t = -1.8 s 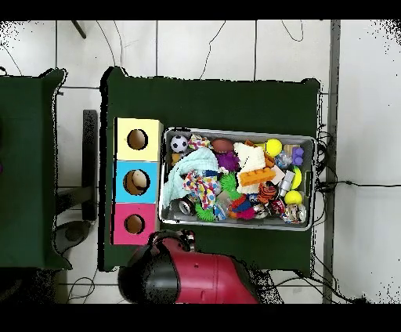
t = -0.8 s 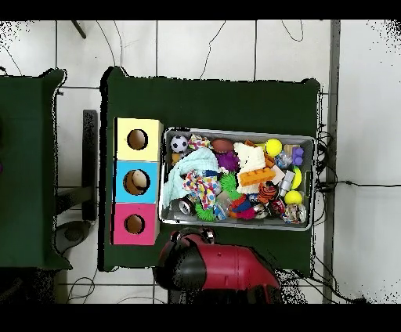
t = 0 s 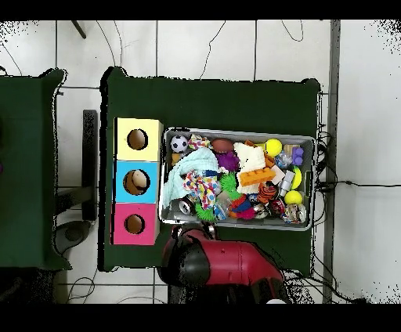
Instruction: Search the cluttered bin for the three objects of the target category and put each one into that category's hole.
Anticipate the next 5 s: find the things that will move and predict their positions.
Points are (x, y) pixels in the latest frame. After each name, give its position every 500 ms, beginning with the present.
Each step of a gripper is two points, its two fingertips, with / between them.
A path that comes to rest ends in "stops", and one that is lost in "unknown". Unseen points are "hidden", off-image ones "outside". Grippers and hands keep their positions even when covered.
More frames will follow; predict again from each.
gripper: (192, 223)/(205, 221) (192, 222)/(204, 220) (194, 221)/(207, 219) (197, 218)/(210, 215) (198, 217)/(210, 214) (197, 216)/(209, 212) (199, 202)/(211, 199) (199, 201)/(211, 198) (200, 200)/(212, 197) (201, 206)/(212, 202) (201, 208)/(212, 204)

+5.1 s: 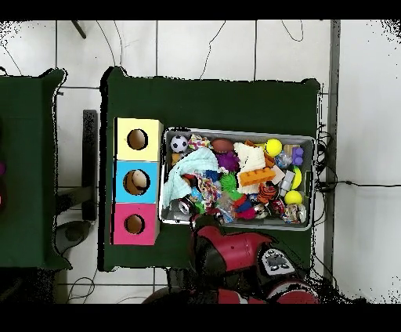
polka-dot cloth: (208, 193) (209, 192) (209, 192) (209, 194) (209, 194) (212, 192) (209, 196) (192, 202) (175, 208) (172, 217) (182, 221)
green spiky puffer ball: (205, 207) (205, 207) (205, 207) (206, 206) (206, 206) (208, 204) (203, 208) (187, 213) (172, 220) (170, 229) (180, 234)
gripper: (201, 208)/(212, 204) (201, 208)/(212, 203) (202, 208)/(212, 203) (207, 204)/(207, 204) (207, 204)/(207, 204) (210, 202)/(210, 202) (206, 206)/(206, 206) (188, 211)/(189, 211) (171, 218)/(171, 218) (170, 228)/(170, 228) (180, 232)/(181, 232)

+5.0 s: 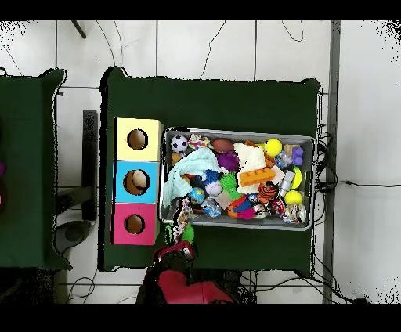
polka-dot cloth: (182, 221) (194, 212) (204, 203) (204, 198) (199, 195) (195, 195) (195, 195) (196, 189) stops
green spiky puffer ball: (180, 234) (191, 224) (199, 216) (199, 210) (195, 206) (192, 207) (192, 207) (196, 209) (197, 210) stops
gripper: (180, 232)/(180, 232) (190, 224)/(190, 223) (201, 215)/(201, 215) (200, 209)/(200, 209) (194, 205)/(194, 205) (192, 206)/(192, 206) (191, 206)/(193, 206) (186, 209)/(197, 204) (187, 208)/(198, 203) (185, 201)/(196, 196) (180, 200)/(192, 195)

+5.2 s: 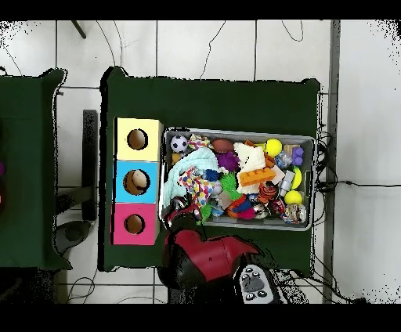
gripper: (179, 200)/(190, 195) (177, 197)/(188, 192) (187, 193)/(198, 188) (196, 192)/(207, 188) (197, 189)/(208, 184) (192, 194)/(203, 189) (189, 194)/(199, 189) (189, 194)/(199, 189) (192, 191)/(193, 191) (192, 191)/(192, 191) (190, 190)/(190, 190)

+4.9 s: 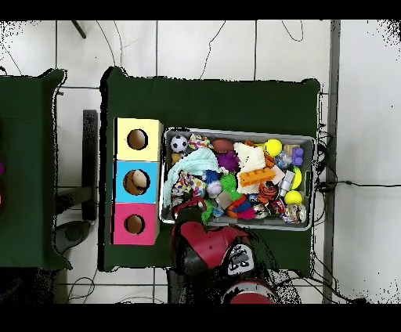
polka-dot cloth: (189, 187) (187, 186) (184, 185) (182, 185) (169, 183) (142, 185) (136, 191) (137, 191) (144, 182) (144, 179) (143, 178)
gripper: (190, 190)/(190, 190) (188, 189)/(188, 189) (184, 187)/(184, 187) (183, 188)/(183, 188) (166, 186)/(166, 186) (139, 191)/(139, 191) (133, 198)/(133, 198) (136, 197)/(136, 197) (145, 184)/(145, 184) stops

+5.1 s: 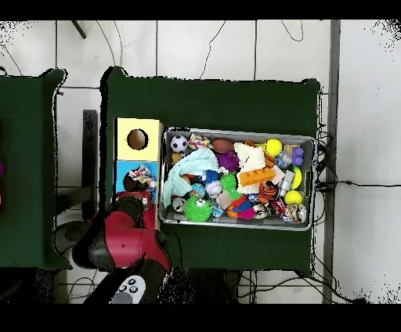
polka-dot cloth: (143, 178) (139, 178) (129, 176) (122, 161) (127, 154) (132, 152) (135, 150) (136, 133) (133, 132) stops
gripper: (147, 181)/(147, 181) (142, 185)/(142, 185) (129, 182)/(129, 182) (123, 166)/(123, 166) (129, 158)/(129, 158) (133, 158)/(133, 158) (138, 155)/(138, 155) (137, 137)/(137, 137) stops

